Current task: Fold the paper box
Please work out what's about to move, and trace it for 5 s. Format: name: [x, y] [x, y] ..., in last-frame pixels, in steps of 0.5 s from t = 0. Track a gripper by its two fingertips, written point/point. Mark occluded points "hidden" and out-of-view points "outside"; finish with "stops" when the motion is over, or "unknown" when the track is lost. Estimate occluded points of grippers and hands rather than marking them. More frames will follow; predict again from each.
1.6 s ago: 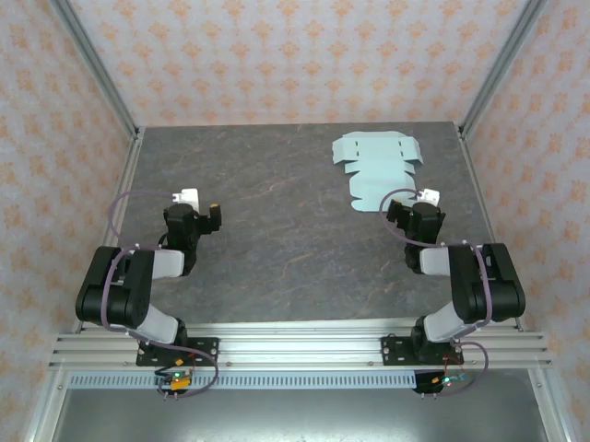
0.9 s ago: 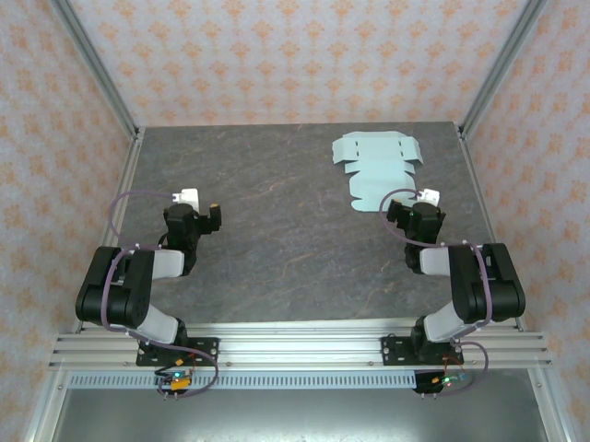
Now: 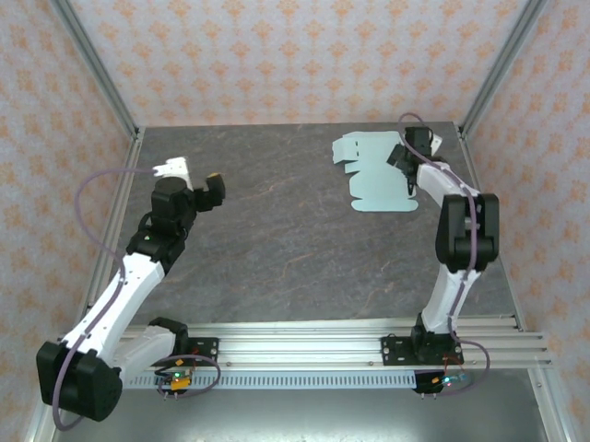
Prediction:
light blue paper box: [379, 170] [369, 178] [359, 185] [349, 192] [302, 211] [292, 215] [280, 221] [265, 229] [252, 234] [256, 218] [277, 192]
robot's left gripper: [178, 182]/[214, 176] [152, 211]/[185, 192] [169, 213]/[200, 196] [172, 214]/[202, 198] [179, 215]/[208, 199] [228, 224]/[256, 212] [241, 242]/[268, 228] [221, 239]/[251, 225] [213, 236]/[241, 220] [207, 212]/[237, 198] [260, 202]/[287, 221]
robot's right gripper: [401, 157]/[428, 171] [359, 174]/[388, 178] [314, 208]/[340, 209] [338, 195]/[366, 198] [276, 221]/[303, 220] [328, 173]/[355, 178] [315, 195]/[337, 198] [297, 223]/[310, 226] [296, 226]/[298, 226] [299, 210]/[300, 210] [310, 182]/[310, 182]

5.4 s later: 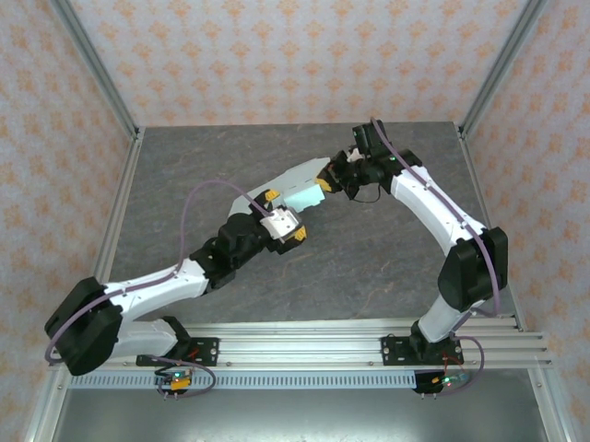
light blue paper box: [282, 192] [284, 188] [286, 189] [293, 188] [303, 186] [318, 185] [332, 184] [326, 210] [321, 236] [319, 248] [319, 249]
robot's left gripper: [279, 196]/[302, 226] [301, 181]/[315, 206] [307, 176]/[317, 196] [311, 182]/[315, 192] [314, 182]/[314, 182] [306, 168]/[306, 169] [302, 160]/[302, 160] [302, 198]/[302, 198] [287, 215]/[287, 214] stops
robot's right gripper: [318, 182]/[318, 182] [322, 182]/[322, 182] [324, 181]/[324, 181] [326, 181]/[327, 184] [338, 184]/[340, 192] [358, 164]/[367, 192] [373, 148]/[394, 164] [337, 195]/[364, 201] [330, 212]/[358, 217] [326, 220]/[351, 222] [329, 213]/[350, 202]

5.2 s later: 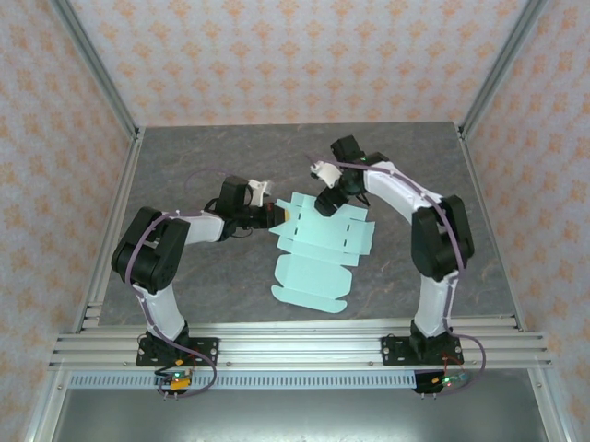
robot's left gripper: [288, 216]/[288, 216] [288, 216]/[289, 216] [271, 213]/[282, 212] [258, 227]/[271, 225] [271, 231]/[283, 230] [273, 229]/[284, 229] [268, 236]/[279, 237] [254, 233]/[267, 234] [254, 218]/[265, 219] [276, 225]/[284, 230] [281, 227]/[291, 233]
robot's right gripper: [322, 208]/[337, 192] [326, 212]/[327, 210] [322, 211]/[322, 211] [325, 203]/[325, 203] [323, 202]/[323, 201] [324, 206]/[324, 205] [318, 201]/[318, 200] [316, 196]/[316, 196] [310, 203]/[310, 203] [308, 210]/[308, 209] [307, 211]/[307, 211]

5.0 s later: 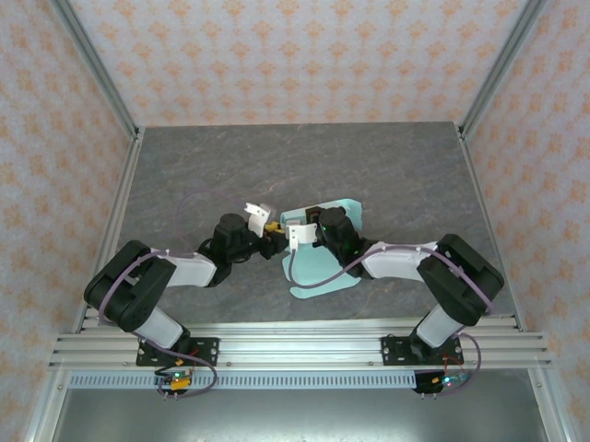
light blue paper box: [323, 247] [320, 247] [318, 247] [317, 249] [315, 246] [315, 247] [313, 253] [310, 259] stops
robot's left gripper: [281, 226]/[291, 233] [276, 231]/[287, 239] [276, 235]/[287, 242] [280, 236]/[291, 245] [280, 233]/[291, 242] [281, 235]/[291, 243] [293, 229]/[296, 231] [295, 230]/[298, 233] [294, 232]/[298, 235] [294, 232]/[298, 235] [295, 221]/[302, 226]
robot's right gripper: [307, 211]/[307, 211] [306, 212]/[306, 212] [301, 214]/[301, 214] [305, 218]/[305, 217] [305, 216]/[305, 216] [306, 219]/[306, 218] [309, 226]/[312, 218] [312, 237]/[322, 216] [314, 195]/[330, 186] [309, 219]/[321, 213] [307, 221]/[318, 215]

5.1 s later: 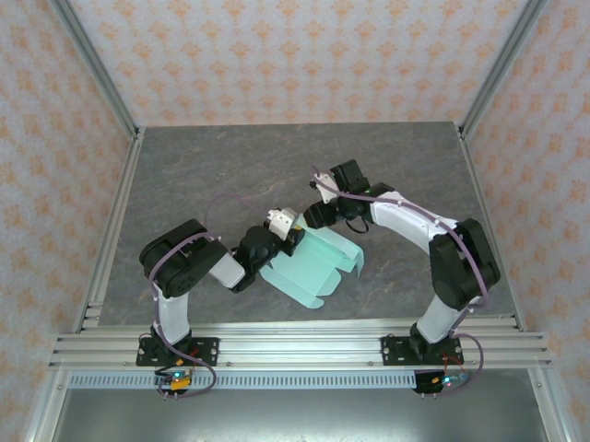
light blue paper box: [309, 261] [310, 260] [311, 259] [310, 261] [308, 262] [307, 264] [308, 265] [308, 264] [308, 262] [296, 255] [283, 250]
robot's left gripper: [297, 217]/[304, 222] [298, 225]/[300, 226] [293, 223]/[297, 225] [290, 219]/[295, 222] [292, 220]/[294, 221] [287, 227]/[293, 230] [288, 228]/[290, 228] [290, 224]/[294, 227] [291, 224]/[293, 225] [276, 221]/[278, 221] [259, 219]/[261, 219]
robot's right gripper: [307, 220]/[318, 214] [304, 222]/[315, 216] [303, 220]/[314, 215] [302, 219]/[313, 214] [300, 221]/[312, 216] [296, 226]/[307, 222] [295, 227]/[305, 223] [295, 226]/[305, 222] [295, 224]/[305, 221] [317, 218]/[331, 210] [336, 222]/[347, 213]

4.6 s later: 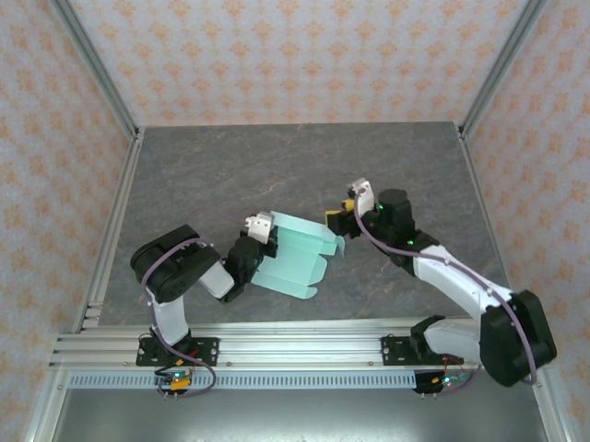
light blue paper box: [291, 253] [281, 249] [278, 250] [278, 249] [286, 250] [290, 250] [291, 245] [292, 248] stops
robot's left gripper: [271, 221]/[273, 221] [258, 218]/[260, 219] [258, 219]/[260, 219] [256, 219]/[258, 219] [258, 225]/[260, 225] [260, 230]/[268, 230] [228, 219]/[259, 213] [231, 229]/[259, 223] [242, 226]/[267, 220] [252, 227]/[276, 223] [252, 226]/[277, 221]
robot's right gripper: [326, 214]/[341, 205] [334, 227]/[344, 218] [313, 238]/[318, 228] [304, 234]/[311, 226] [305, 220]/[313, 215] [314, 216]/[319, 214] [314, 212]/[317, 212] [291, 220]/[294, 218] [298, 224]/[305, 220] [308, 219]/[316, 218] [307, 222]/[324, 218]

